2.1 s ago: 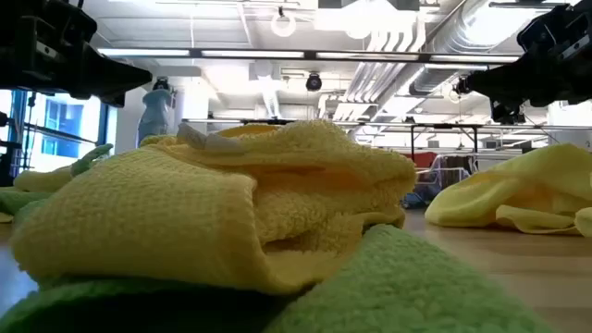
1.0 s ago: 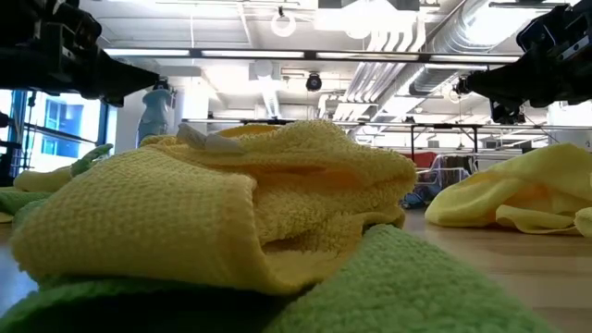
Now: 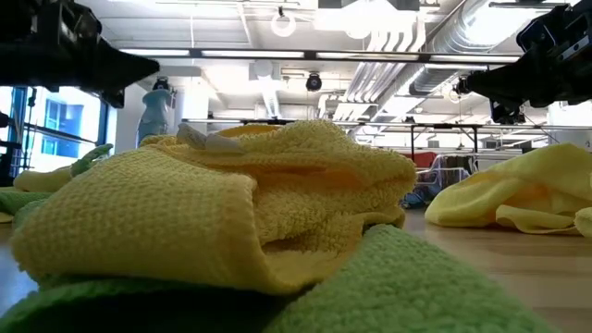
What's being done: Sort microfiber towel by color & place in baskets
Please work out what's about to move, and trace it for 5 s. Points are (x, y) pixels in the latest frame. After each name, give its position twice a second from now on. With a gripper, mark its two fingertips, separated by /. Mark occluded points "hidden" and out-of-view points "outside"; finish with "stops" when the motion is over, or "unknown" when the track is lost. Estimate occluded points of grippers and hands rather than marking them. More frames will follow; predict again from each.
robot's left gripper: (159, 64)/(159, 64) outside outside (278, 37)/(279, 31) (308, 100)/(317, 97) (304, 172)/(317, 172) (287, 229)/(299, 235) (286, 112)/(286, 112) (300, 45)/(300, 45) (307, 142)/(307, 142) (300, 176)/(300, 176)

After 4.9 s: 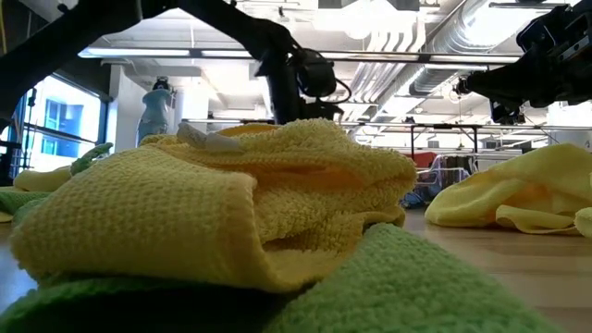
robot's left gripper: (300, 176)/(300, 176) (299, 178)/(299, 178) (305, 185)/(308, 185) (302, 169)/(307, 170) (311, 145)/(315, 145) (324, 129)/(330, 127) (324, 61)/(324, 61) (277, 54)/(277, 54) (209, 35)/(209, 35) (190, 44)/(190, 44) (189, 44)/(189, 44)
robot's right gripper: (466, 87)/(466, 87) (466, 87)/(466, 87) (466, 87)/(466, 87) (466, 87)/(466, 87) (466, 87)/(466, 87) (466, 87)/(466, 87) (466, 87)/(466, 87) (463, 49)/(463, 49) (440, 50)/(440, 50) (494, 73)/(494, 73) (546, 104)/(551, 104)

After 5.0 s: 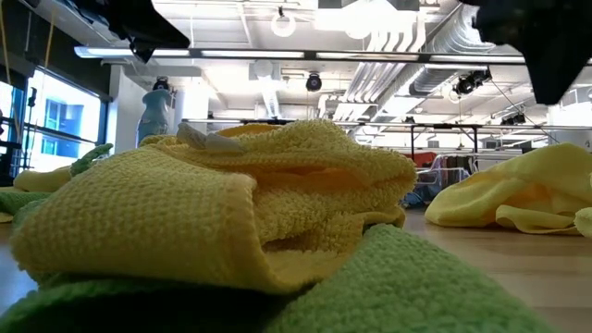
yellow microfiber towel: (525, 192) (524, 198) (520, 193) (501, 120) (407, 51) (308, 83) (298, 153) hidden hidden hidden hidden
robot's right gripper: (547, 107)/(554, 108) (537, 187)/(572, 186) (549, 201)/(560, 201) (524, 73)/(525, 73) (421, 6)/(421, 6) (323, 62)/(323, 62) (296, 144)/(296, 144) (283, 188)/(288, 189) (279, 174)/(294, 178) (304, 105)/(317, 109) (309, 73)/(319, 76)

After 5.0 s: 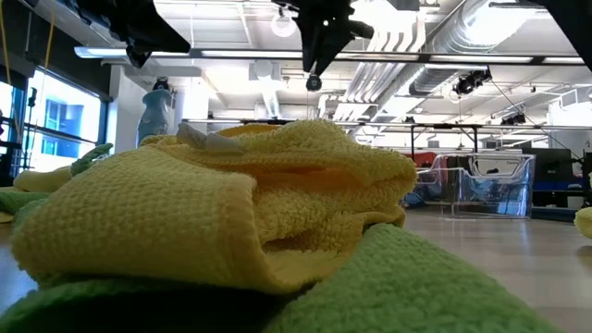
robot's left gripper: (190, 49)/(190, 49) (189, 51)/(189, 51) (201, 45)/(201, 45) (166, 42)/(166, 42) (135, 38)/(135, 38) (84, 43)/(91, 35) outside outside outside outside outside
robot's right gripper: (309, 73)/(318, 75) (344, 93)/(345, 93) (403, 68)/(403, 69) (478, 81)/(478, 81) (479, 82)/(479, 82) (483, 81)/(483, 82) (486, 81)/(486, 81) (485, 80)/(485, 81) (484, 80)/(484, 80) (477, 81)/(477, 81) (477, 81)/(477, 81)

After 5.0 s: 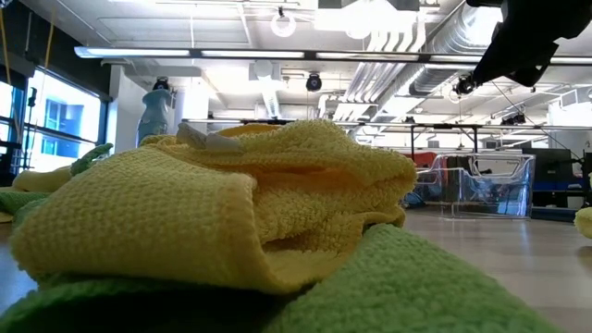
green microfiber towel: hidden hidden hidden hidden hidden hidden (35, 47) (152, 104) (283, 116) (303, 110) (302, 110)
robot's left gripper: outside outside outside outside outside outside outside (189, 40)/(189, 40) (279, 81)/(279, 81) (303, 55)/(303, 55) (296, 61)/(296, 61)
robot's right gripper: (477, 81)/(477, 81) (477, 81)/(477, 81) (478, 81)/(477, 81) (478, 81)/(478, 81) (476, 81)/(476, 81) (476, 81)/(476, 81) (463, 72)/(463, 73) (406, 18)/(408, 36) (323, 8)/(333, 25) (289, 50)/(303, 57) (294, 49)/(309, 54)

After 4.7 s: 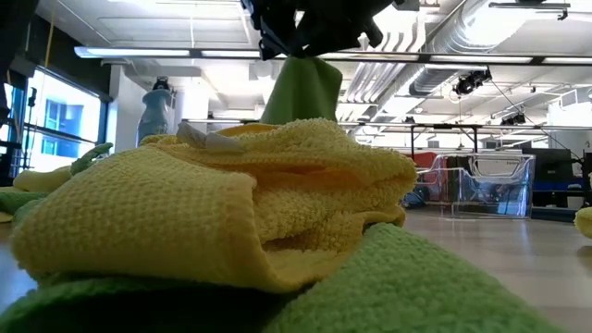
green microfiber towel: (302, 109) (302, 110) (312, 110) (330, 108) (363, 88) (404, 56) (453, 68) (468, 117) (458, 162) (450, 193) (451, 197)
robot's left gripper: (300, 58)/(300, 58) (299, 54)/(299, 54) (305, 48)/(305, 48) (299, 56)/(299, 48) (260, 22)/(259, 13) (232, 36)/(230, 28) (207, 51)/(206, 45) (209, 49)/(209, 42) (211, 48)/(211, 42) (208, 54)/(211, 48) (207, 56)/(211, 50)
robot's right gripper: (290, 51)/(305, 57) (295, 55)/(310, 60) (296, 65)/(307, 70) (308, 78)/(309, 79) (351, 46)/(351, 46) outside (463, 34)/(463, 34) (455, 82)/(455, 82) (439, 132)/(439, 132) (428, 186)/(429, 186) (421, 195)/(432, 196)

